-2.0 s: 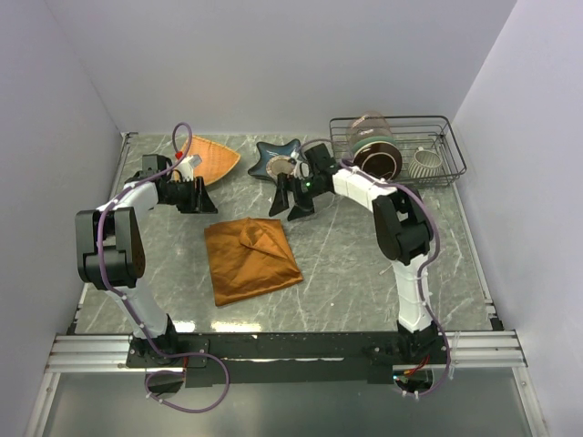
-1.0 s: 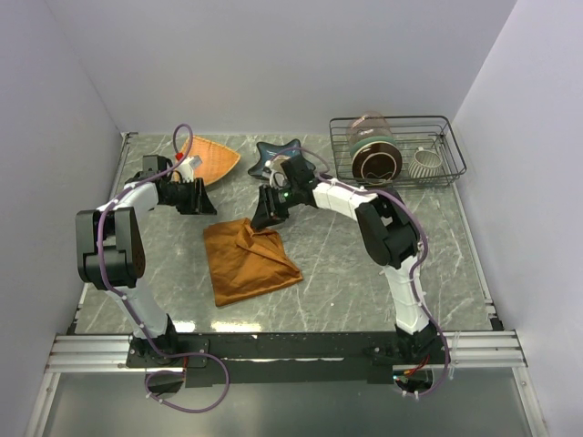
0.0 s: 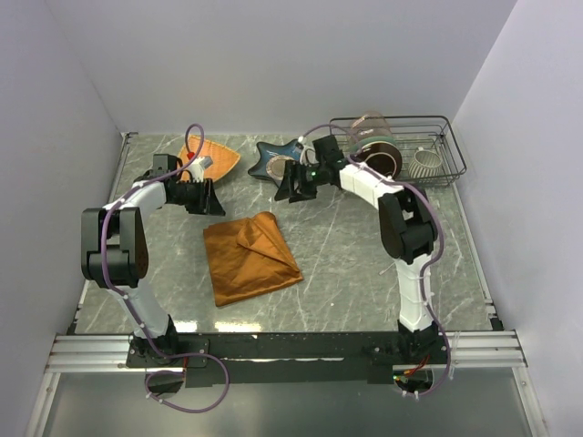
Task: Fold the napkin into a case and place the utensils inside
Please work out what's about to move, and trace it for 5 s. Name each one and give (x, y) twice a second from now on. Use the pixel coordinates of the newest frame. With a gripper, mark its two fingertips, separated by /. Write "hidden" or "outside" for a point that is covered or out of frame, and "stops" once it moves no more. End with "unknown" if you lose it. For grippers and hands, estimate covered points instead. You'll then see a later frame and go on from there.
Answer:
brown cloth napkin: (251, 259) (251, 259) (251, 259) (251, 258) (252, 255) (252, 255) (253, 255) (254, 253) (255, 244) stops
robot's left gripper: (219, 213)/(225, 213) (221, 225)/(227, 224) (218, 225)/(223, 222) (218, 232)/(221, 230) (218, 232)/(219, 231) (213, 220)/(219, 219) (214, 251)/(219, 249) (218, 251)/(222, 248) (219, 234)/(227, 230) (212, 209)/(221, 207) (213, 219)/(222, 218)
robot's right gripper: (274, 200)/(288, 202) (253, 234)/(261, 228) (239, 253)/(244, 246) (244, 246)/(250, 240) (271, 215)/(278, 211) (279, 217)/(288, 213) (290, 252)/(291, 251) (293, 260)/(293, 260) (293, 250)/(302, 249) (290, 198)/(301, 196) (290, 221)/(295, 221)

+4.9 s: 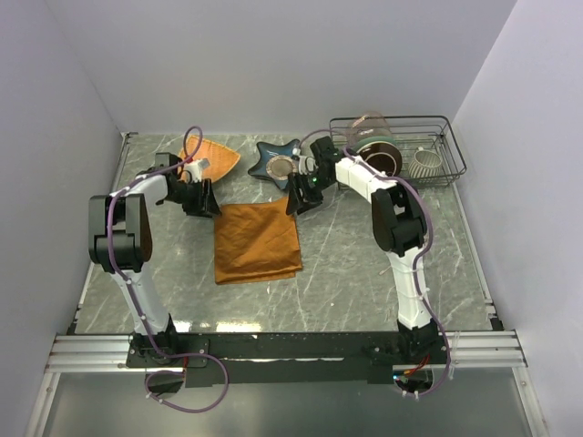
robot's left gripper: (213, 216)/(222, 215) (212, 220)/(221, 219) (212, 227)/(220, 226) (211, 213)/(220, 213) (220, 213)/(228, 213) (221, 211)/(229, 210) (218, 208)/(225, 208) (213, 211)/(221, 210) (214, 213)/(220, 212) (222, 215)/(222, 215) (220, 212)/(220, 212)
robot's right gripper: (287, 214)/(296, 213) (292, 237)/(292, 237) (292, 240)/(292, 240) (293, 239)/(301, 238) (294, 220)/(301, 218) (292, 221)/(293, 220) (286, 220)/(287, 220) (286, 218)/(286, 218) (286, 218)/(286, 218) (284, 219)/(286, 217) (282, 217)/(295, 209)

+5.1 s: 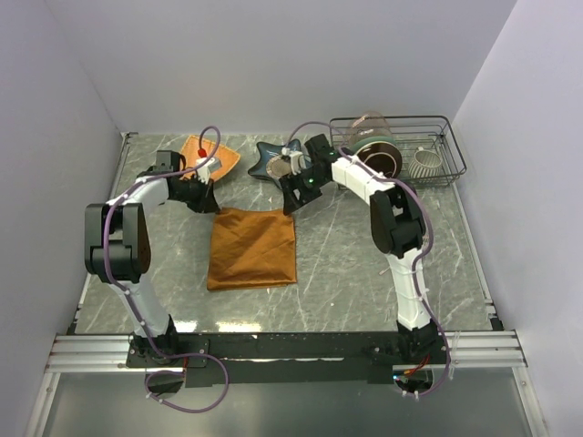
brown cloth napkin: (252, 249) (254, 251) (254, 255) (252, 259) (249, 262) stops
robot's left gripper: (220, 210)/(220, 210) (228, 229)/(228, 229) (223, 242)/(223, 242) (220, 248)/(220, 248) (224, 269)/(224, 269) (224, 271)/(224, 271) (217, 242)/(216, 255) (223, 213)/(231, 222) (232, 224)/(238, 229) (237, 229)/(237, 229) (248, 234)/(248, 234)
robot's right gripper: (285, 214)/(298, 206) (290, 207)/(304, 200) (291, 205)/(300, 200) (288, 193)/(295, 189) (278, 197)/(285, 193) (267, 213)/(268, 211) (280, 243)/(281, 243) (276, 245)/(277, 244) (278, 250)/(278, 250) stops

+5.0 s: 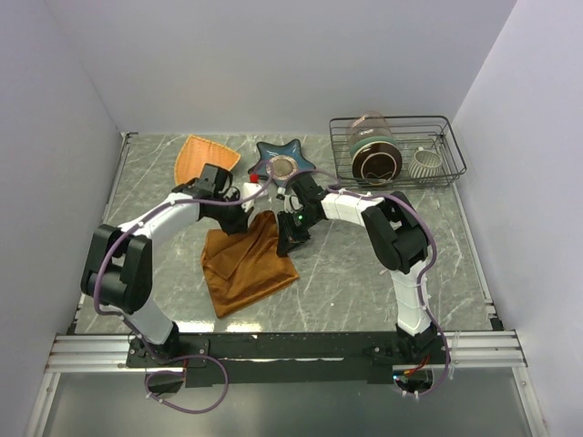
brown cloth napkin: (248, 263) (247, 272) (248, 272) (248, 272) (249, 272) (249, 273) stops
robot's left gripper: (247, 231)/(247, 231) (248, 258)/(248, 258) (252, 256)/(252, 256) (253, 259)/(253, 259) (240, 243)/(247, 253) (207, 227)/(220, 232) (213, 245)/(222, 243) (217, 247)/(219, 247) (221, 271)/(225, 279) (222, 230)/(229, 239) (241, 242)/(248, 247)
robot's right gripper: (278, 254)/(279, 254) (286, 247)/(290, 247) (271, 226)/(280, 227) (263, 234)/(273, 235) (270, 240)/(270, 240) (276, 243)/(276, 243) (277, 244)/(277, 244) (278, 245)/(278, 245) (280, 247)/(280, 247) (281, 252)/(281, 252) (280, 253)/(280, 253)

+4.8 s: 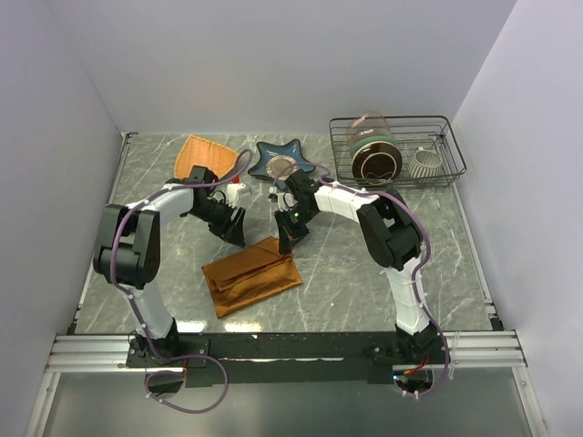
brown cloth napkin: (252, 276) (252, 276) (256, 245) (256, 242) (256, 242) (255, 242) (255, 242) (254, 243) (253, 244) (251, 239) (251, 231)
robot's left gripper: (236, 239)/(245, 245) (253, 249)/(254, 250) (258, 219)/(259, 219) (240, 217)/(246, 222) (232, 233)/(236, 235) (234, 227)/(242, 235) (261, 253)/(265, 265) (270, 254)/(270, 254) (266, 251)/(266, 251) (260, 241)/(260, 241) (258, 228)/(258, 228)
robot's right gripper: (280, 253)/(280, 253) (281, 252)/(281, 252) (282, 223)/(282, 223) (285, 224)/(285, 224) stops

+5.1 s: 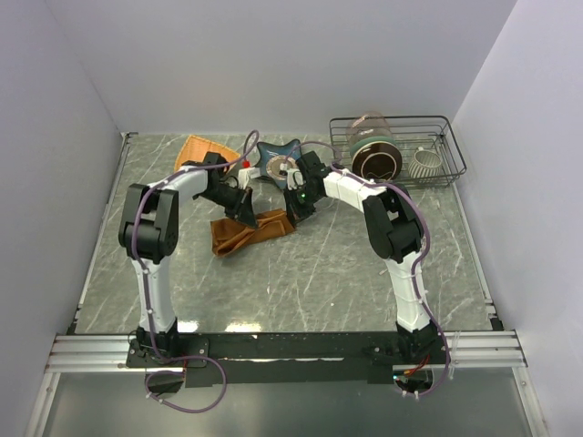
robot's left gripper: (258, 227)/(258, 227) (255, 229)/(255, 229) (255, 230)/(255, 230) (255, 230)/(255, 230) (255, 230)/(255, 230) (255, 230)/(255, 230) (255, 230)/(255, 230) (255, 230)/(255, 230) (255, 227)/(258, 225) (256, 207)/(262, 212) (257, 209)/(262, 216)
robot's right gripper: (288, 226)/(288, 226) (287, 225)/(287, 225) (287, 216)/(297, 213) (267, 214)/(279, 205) (267, 222)/(277, 213) (260, 207)/(273, 197) (263, 221)/(275, 213) (267, 225)/(275, 220) (273, 221)/(273, 221) stops

